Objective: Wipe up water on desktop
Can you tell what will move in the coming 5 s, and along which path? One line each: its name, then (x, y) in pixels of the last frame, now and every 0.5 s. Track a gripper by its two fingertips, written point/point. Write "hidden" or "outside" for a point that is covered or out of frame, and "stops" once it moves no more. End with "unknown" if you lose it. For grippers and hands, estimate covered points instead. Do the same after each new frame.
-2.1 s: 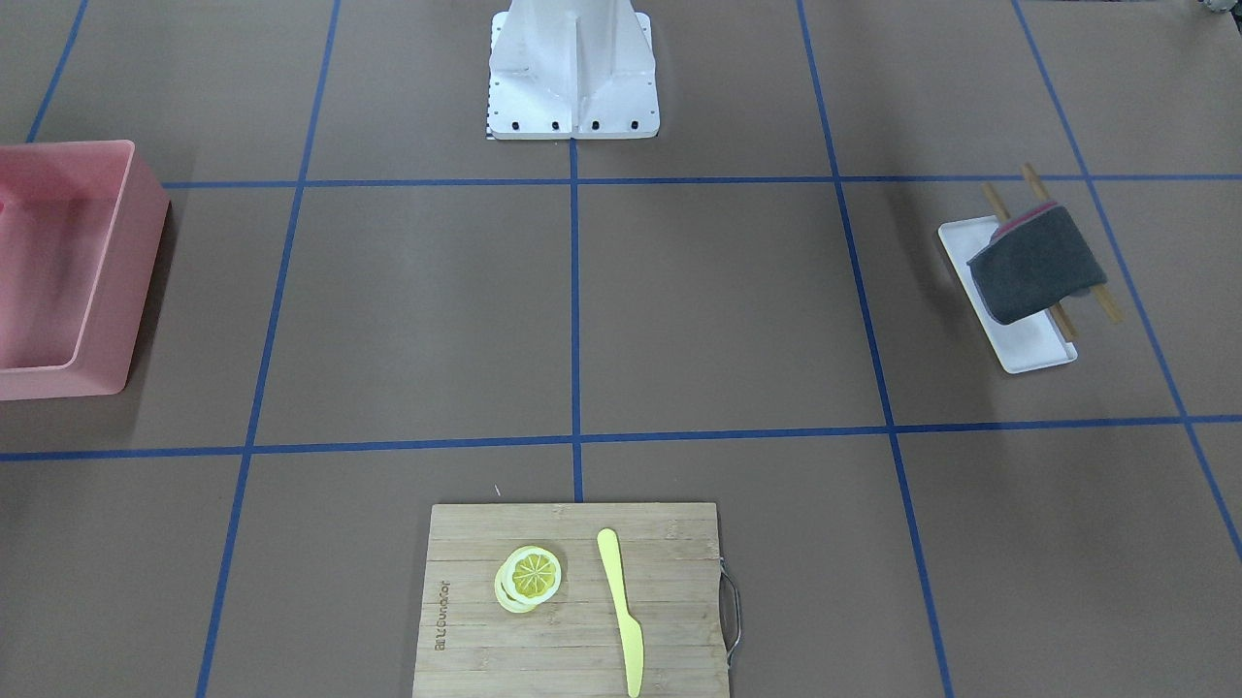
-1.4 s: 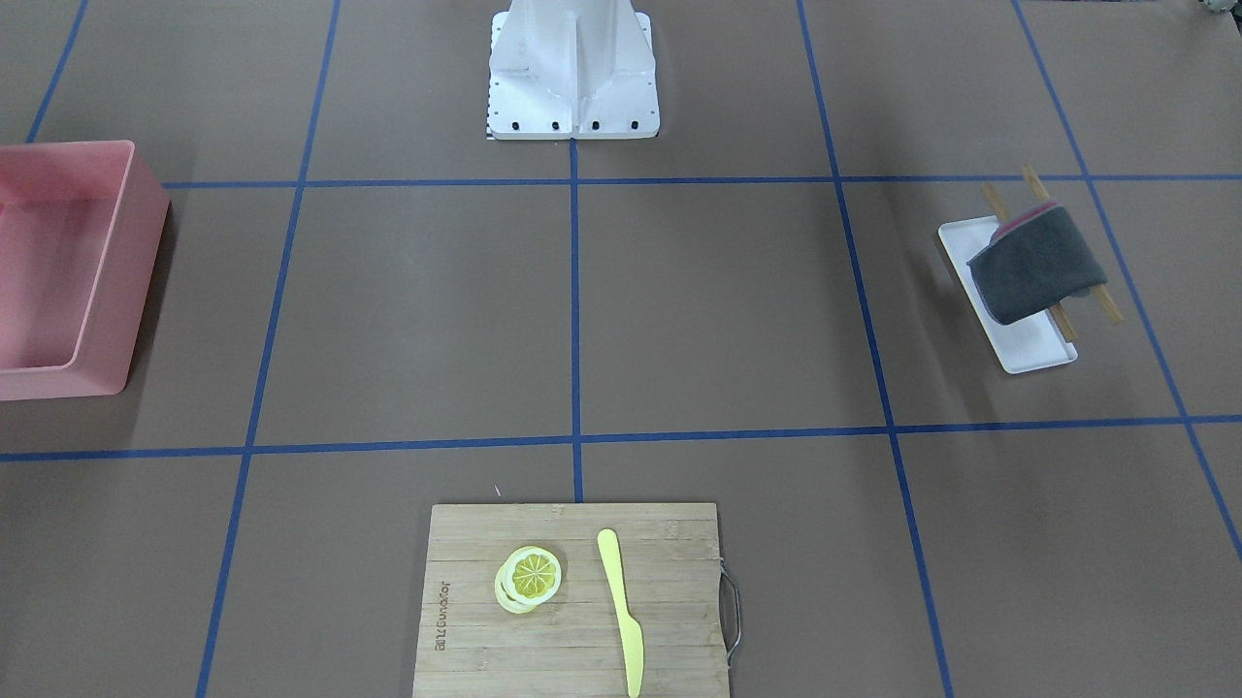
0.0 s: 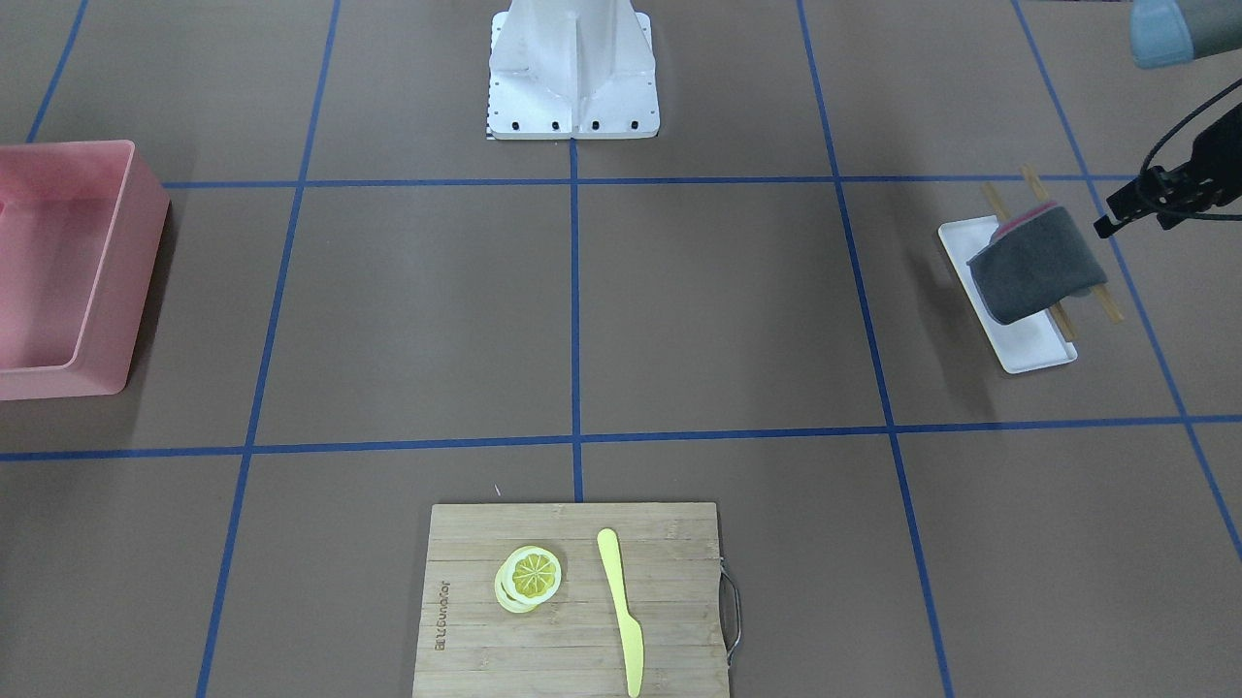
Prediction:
robot's left gripper: (1161, 224)/(1101, 231) (1121, 225)/(1062, 232) (1114, 239)/(1061, 246) (1085, 245)/(1070, 247) (1073, 232)/(1062, 233) stops

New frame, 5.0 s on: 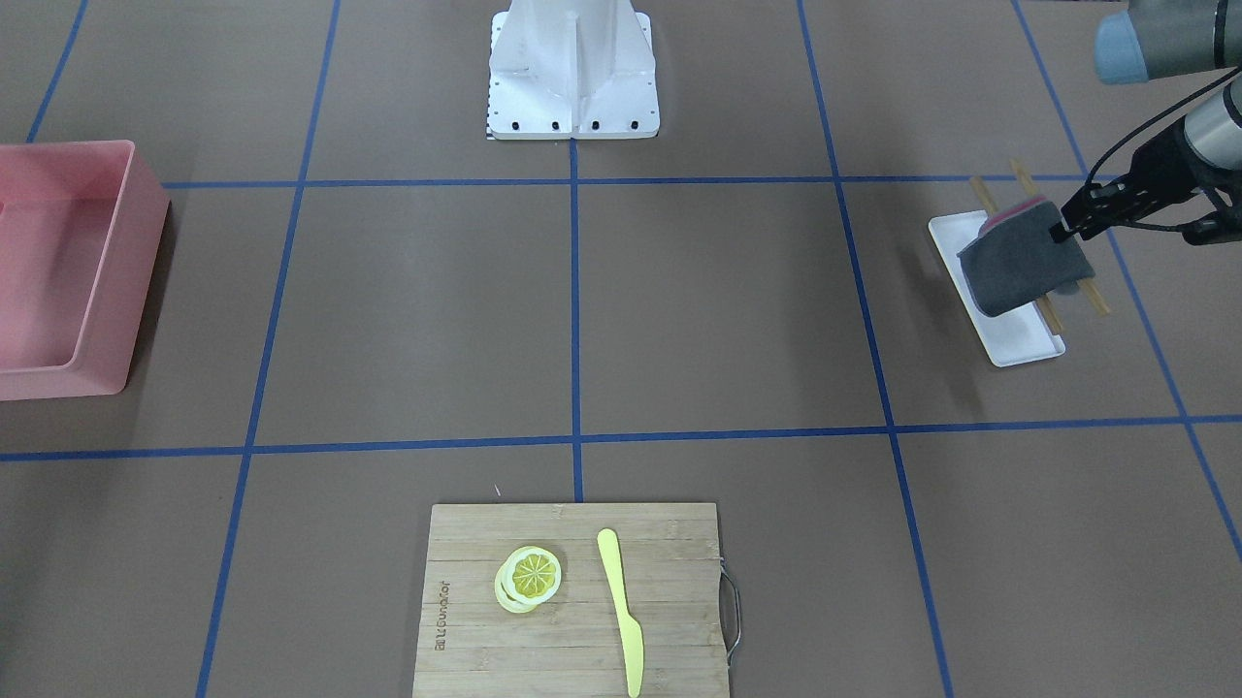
dark grey cloth: (1023, 256) (1023, 256) (1023, 254) (1022, 246) (1021, 233) (868, 265) (746, 277) (628, 285) (571, 290) (559, 292) (555, 288)
robot's left gripper: (1081, 234)/(1058, 237) (1082, 237)/(1055, 239) (1075, 238)/(1058, 239) (1060, 226)/(1057, 227) (1036, 215)/(1034, 215) (894, 243)/(891, 243) (720, 256)/(717, 257) (612, 260)/(609, 261) (568, 262)/(565, 262) (564, 262)/(561, 263) (559, 254)/(556, 255)
robot's right gripper: outside outside outside outside outside (89, 307)/outside (326, 280)/(233, 308) (479, 247)/(395, 275) (550, 231)/(468, 263) (570, 225)/(489, 267) (578, 225)/(499, 266)

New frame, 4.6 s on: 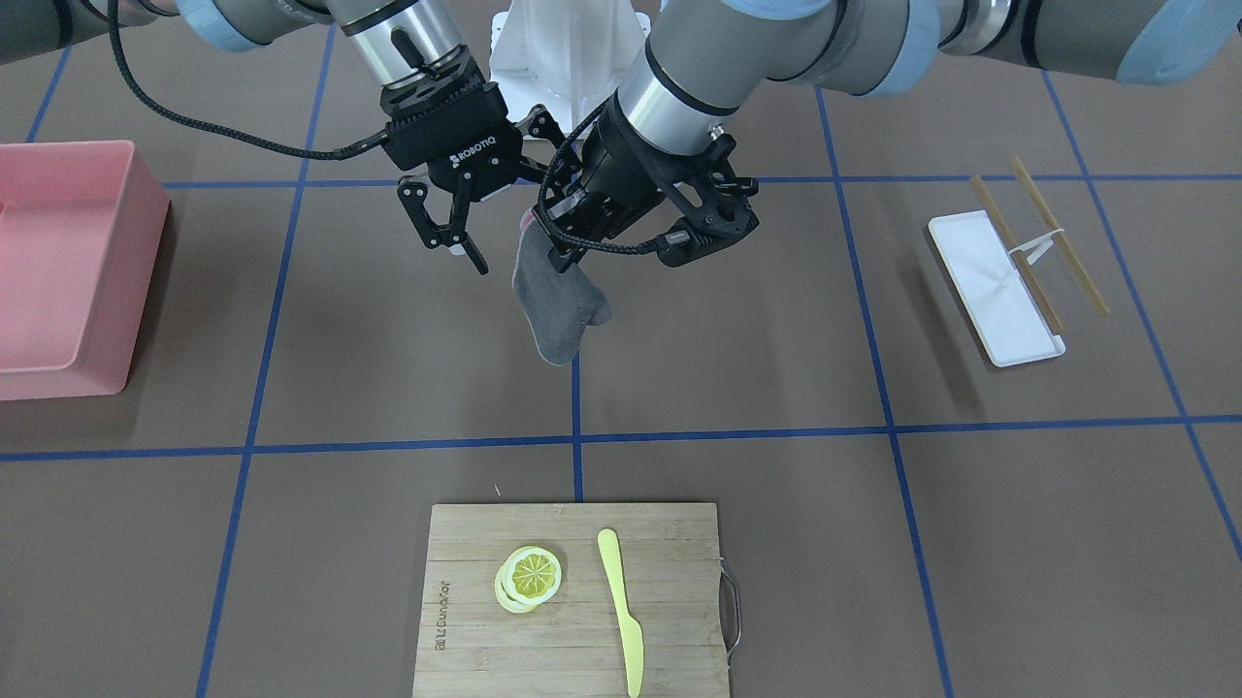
dark grey cloth: (557, 293) (555, 287) (548, 278) (532, 262) (516, 246) (467, 242) (373, 256) (311, 267) (438, 261) (450, 262) (357, 268)
robot's left gripper: (563, 262)/(561, 263) (559, 254)/(556, 255) (556, 249)/(553, 250) (566, 245)/(549, 250) (702, 281)/(650, 301) (895, 323)/(837, 342) (1049, 348)/(979, 361) (1180, 335)/(1099, 341) outside/(1178, 312) outside/(1193, 282) outside/(1198, 276)
robot's right gripper: (570, 225)/(489, 268) (580, 225)/(503, 264) (569, 236)/(538, 252) (543, 238)/(539, 241) (514, 228)/(510, 229) (476, 205)/(473, 205) (350, 228)/(346, 228) (290, 238)/(286, 238) (474, 222)/(470, 222) (499, 239)/(495, 239) (312, 239)/(308, 239)

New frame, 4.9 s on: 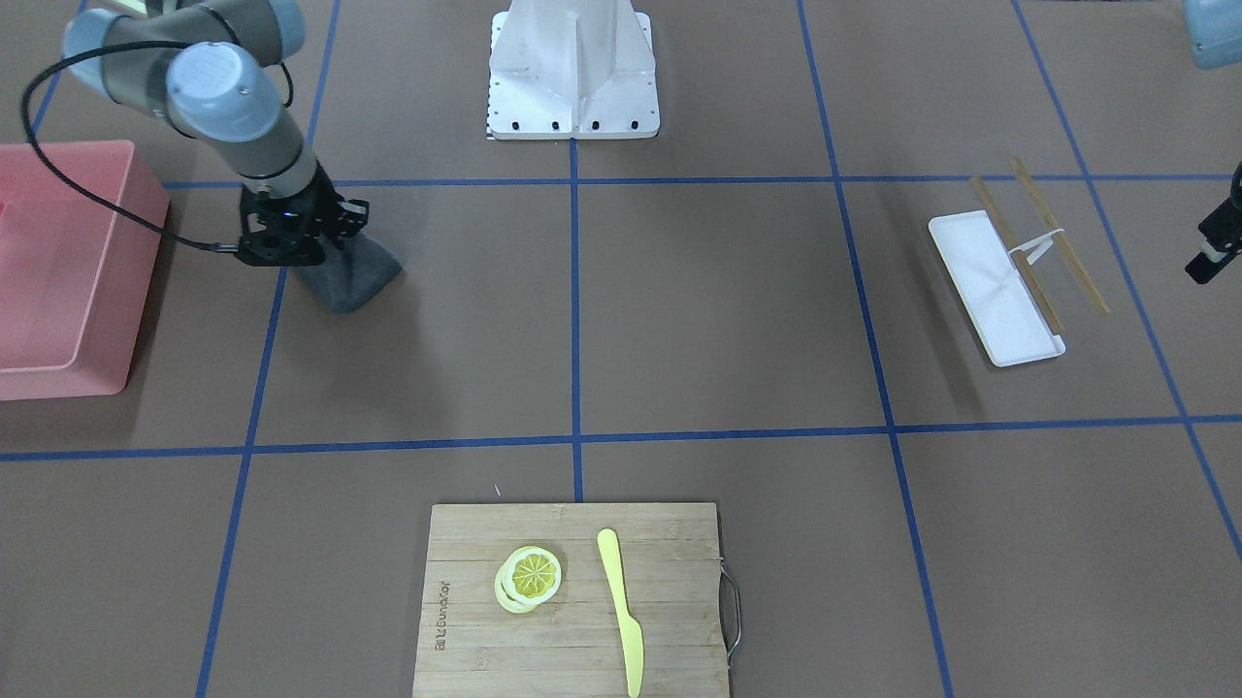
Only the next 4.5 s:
dark grey cloth: (349, 269) (376, 265) (402, 261) (400, 254) (220, 226) (41, 198) (7, 201) (15, 218) (29, 238) (44, 259)
robot's left gripper: outside/(1198, 277) outside/(1200, 276) outside/(1199, 274) outside/(1203, 271) outside/(1206, 268) outside/(1205, 269) outside/(1205, 268) outside/(1205, 267) outside/(1212, 253) outside
robot's right gripper: (351, 244)/(347, 244) (358, 236)/(354, 236) (515, 238)/(512, 238) (388, 227)/(384, 227) (218, 187)/(214, 187) (8, 165)/(3, 165) outside outside outside outside

